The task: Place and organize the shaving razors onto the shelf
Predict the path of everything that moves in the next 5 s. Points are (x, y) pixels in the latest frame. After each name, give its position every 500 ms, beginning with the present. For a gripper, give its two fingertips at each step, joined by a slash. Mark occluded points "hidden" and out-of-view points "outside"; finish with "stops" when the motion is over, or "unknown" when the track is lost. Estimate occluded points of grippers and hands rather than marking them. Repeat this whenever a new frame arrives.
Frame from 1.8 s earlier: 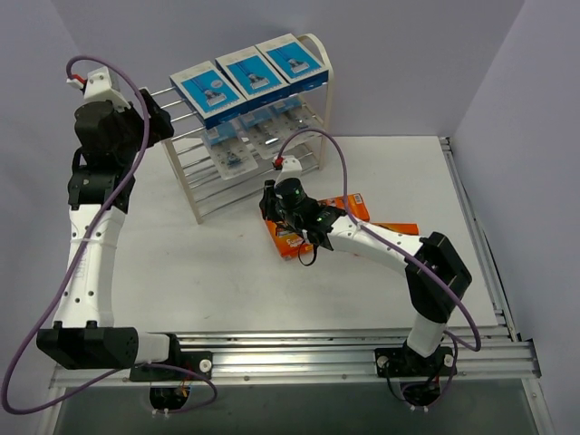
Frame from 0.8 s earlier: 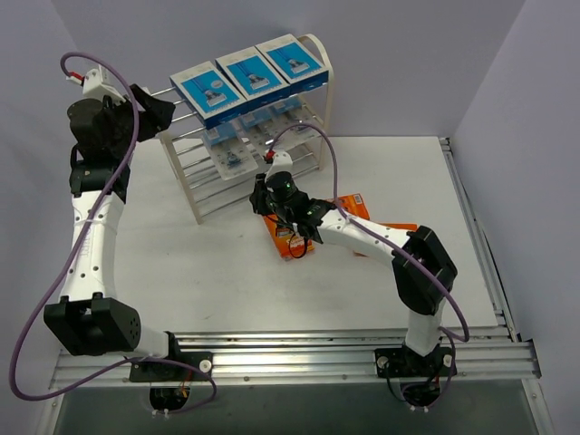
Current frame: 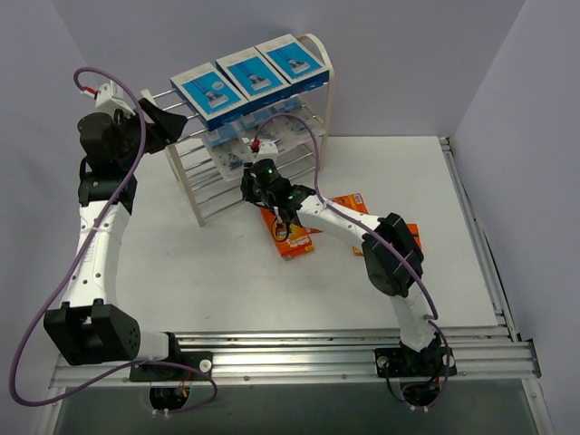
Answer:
robot's left gripper: (168, 125)/(186, 117) (174, 126)/(192, 118) (174, 126)/(194, 118) (162, 127)/(190, 119) (145, 145)/(176, 137) (161, 188)/(192, 180) stops
robot's right gripper: (242, 185)/(245, 185) (243, 173)/(246, 173) (246, 172)/(249, 172) (262, 188)/(269, 188) (310, 186)/(316, 186) (317, 185)/(324, 185) (313, 228)/(321, 228) (309, 243)/(317, 243) (306, 264)/(313, 267) (303, 257)/(310, 263) (293, 248)/(300, 255)

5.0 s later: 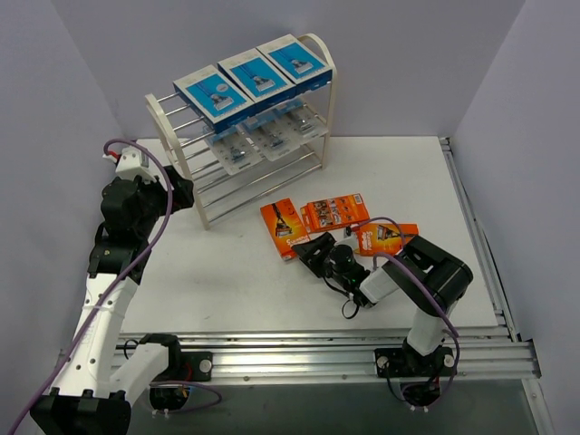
orange razor box: (286, 229) (286, 229) (282, 226) (282, 209) (291, 199) (295, 192) (299, 189) (297, 181) (302, 177) (304, 173) (303, 170)
robot's right gripper: (293, 248)/(299, 255) (296, 251)/(298, 255) (296, 248)/(296, 248) (298, 224)/(298, 224) (307, 210)/(307, 210) (318, 198)/(318, 198) (328, 193)/(328, 193) (324, 181)/(324, 181) (327, 179)/(327, 179) (331, 182)/(331, 182) (324, 180)/(324, 180)

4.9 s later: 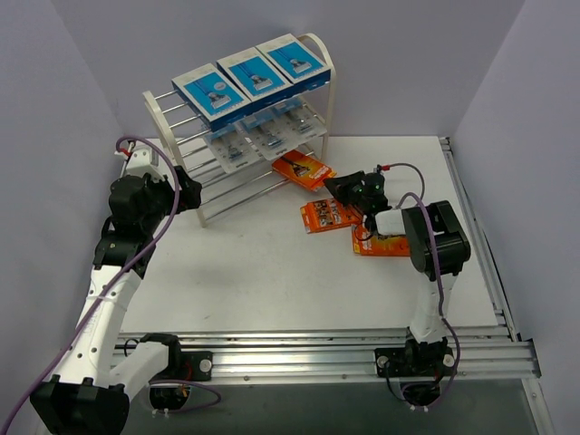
orange razor box: (304, 169) (300, 170) (296, 170) (295, 166) (294, 162) (295, 159) stops
robot's left gripper: (169, 189)/(200, 184) (170, 189)/(201, 185) (172, 190)/(202, 185) (174, 190)/(205, 186) (177, 190)/(208, 187) stops
robot's right gripper: (324, 180)/(324, 180) (320, 185)/(320, 185) (315, 183)/(315, 183) (312, 177)/(312, 177) (309, 171)/(309, 171) (311, 174)/(311, 174) (309, 172)/(309, 172) (307, 166)/(307, 166) (307, 166)/(307, 170) (312, 171)/(313, 179) (336, 177)/(336, 186)

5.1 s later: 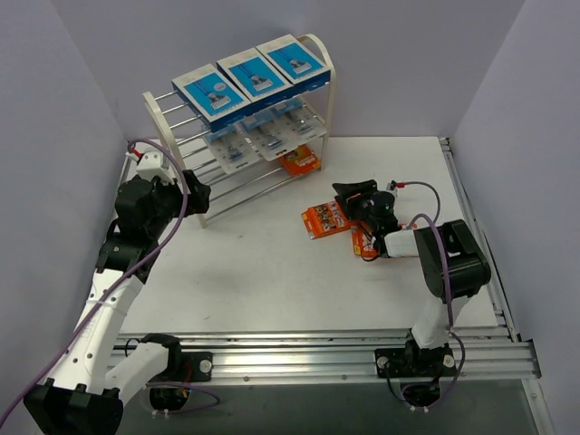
orange razor box: (387, 240) (387, 240) (387, 240) (387, 240) (387, 240) (387, 240) (381, 241) (364, 245) (293, 265) (287, 294) (287, 307)
robot's right gripper: (335, 184)/(337, 193) (353, 211)/(358, 214) (360, 235)/(367, 236) (355, 238)/(363, 237) (347, 236)/(355, 235) (350, 240)/(357, 239) (356, 238)/(356, 238) (347, 214)/(347, 214) (273, 267)/(273, 267) (273, 325)/(274, 324) (278, 314)/(289, 301)

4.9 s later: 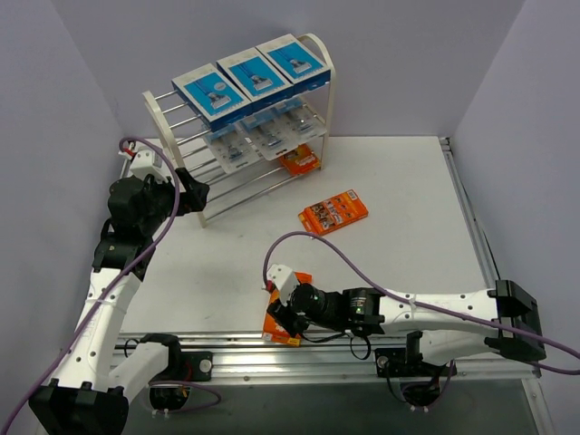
orange razor box: (287, 307) (285, 305) (284, 304) (280, 302) stops
robot's right gripper: (276, 318)/(284, 305) (299, 295)/(318, 291) (279, 291)/(299, 287) (244, 265)/(261, 259) (275, 269)/(293, 265) (286, 296)/(300, 295) (301, 313)/(313, 316) (296, 322)/(308, 326) (297, 323)/(309, 328) (294, 320)/(302, 325) (289, 318)/(295, 323)

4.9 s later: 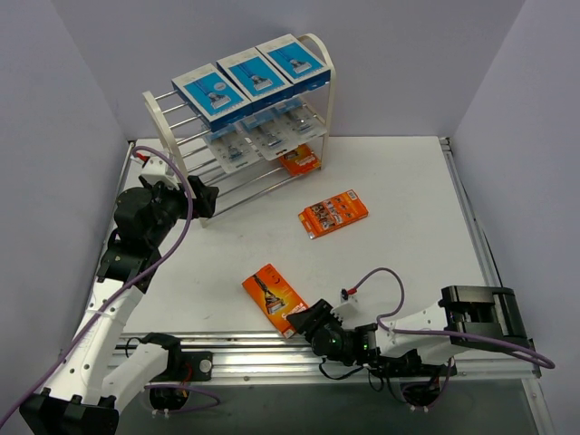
orange razor box: (277, 301) (275, 301) (274, 302) (275, 302) (277, 303) (278, 302) (278, 300) (281, 298) (283, 297) (292, 264) (287, 237)
robot's left gripper: (186, 186)/(217, 188) (186, 186)/(217, 188) (184, 186)/(216, 187) (182, 185)/(215, 187) (174, 190)/(208, 191) (182, 175)/(214, 178) (194, 167)/(225, 173) (209, 170)/(238, 181) (224, 178)/(252, 193) (196, 167)/(231, 182) (178, 179)/(217, 187)
robot's right gripper: (289, 318)/(296, 324) (292, 320)/(294, 322) (297, 319)/(298, 320) (300, 315)/(301, 315) (302, 313)/(302, 314) (305, 311)/(306, 312) (305, 311)/(306, 311) (310, 307)/(311, 308) (309, 307)/(310, 307) (321, 274)/(322, 275) (312, 244)/(313, 245)

